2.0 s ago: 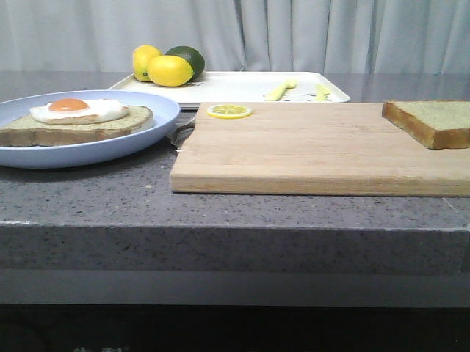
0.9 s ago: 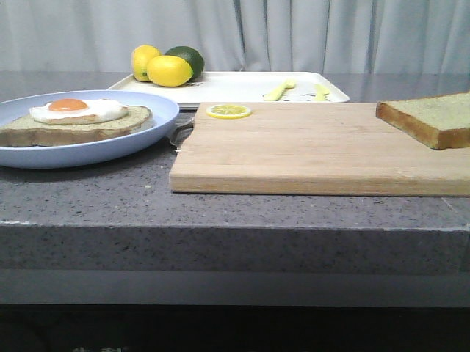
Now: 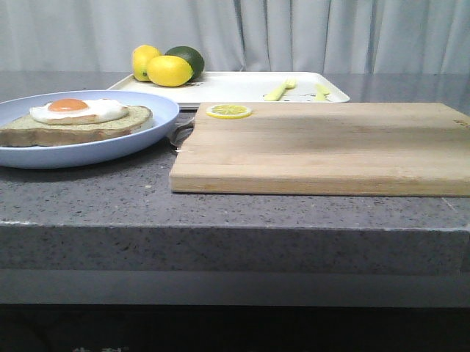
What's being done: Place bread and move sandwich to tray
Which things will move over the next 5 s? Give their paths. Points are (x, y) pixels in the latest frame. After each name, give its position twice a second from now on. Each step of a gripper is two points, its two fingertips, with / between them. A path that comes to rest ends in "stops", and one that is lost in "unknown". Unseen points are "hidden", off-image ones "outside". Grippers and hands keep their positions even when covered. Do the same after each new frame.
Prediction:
plain bread slice: hidden (158, 20) (81, 51) (71, 72) (64, 79) (59, 82) (62, 87) (68, 92) (76, 98) stops
right gripper: outside outside (121, 7)/(145, 20) (101, 33)/(124, 46) (95, 44)/(118, 55) (92, 50)/(116, 61) (80, 45)/(123, 75) (73, 41)/(128, 84) outside outside outside

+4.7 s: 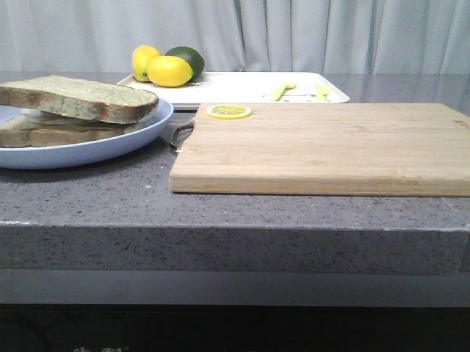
plain bread slice: (76, 98) (76, 98) (76, 98) (76, 98) (76, 98) (76, 98) (79, 95) (101, 85) (134, 73) (167, 61) (181, 62)
light blue plate: (66, 130) (66, 130) (66, 130) (66, 130) (67, 130) (67, 130) (71, 126) (93, 116) (125, 101) (156, 87) (168, 87)
bread slice with egg topping: (69, 128) (69, 128) (69, 128) (69, 128) (69, 128) (70, 128) (72, 125) (93, 114) (126, 98) (159, 83) (171, 82)
fried egg: (71, 113) (71, 113) (71, 113) (71, 113) (72, 113) (72, 113) (74, 110) (94, 100) (125, 87) (156, 74) (168, 74)
left gripper: outside outside outside outside outside (5, 120)/(0, 131) (5, 109)/(0, 119) (26, 97)/(20, 106) (62, 90)/(53, 98) (99, 83)/(87, 89) (116, 67)/(96, 84)

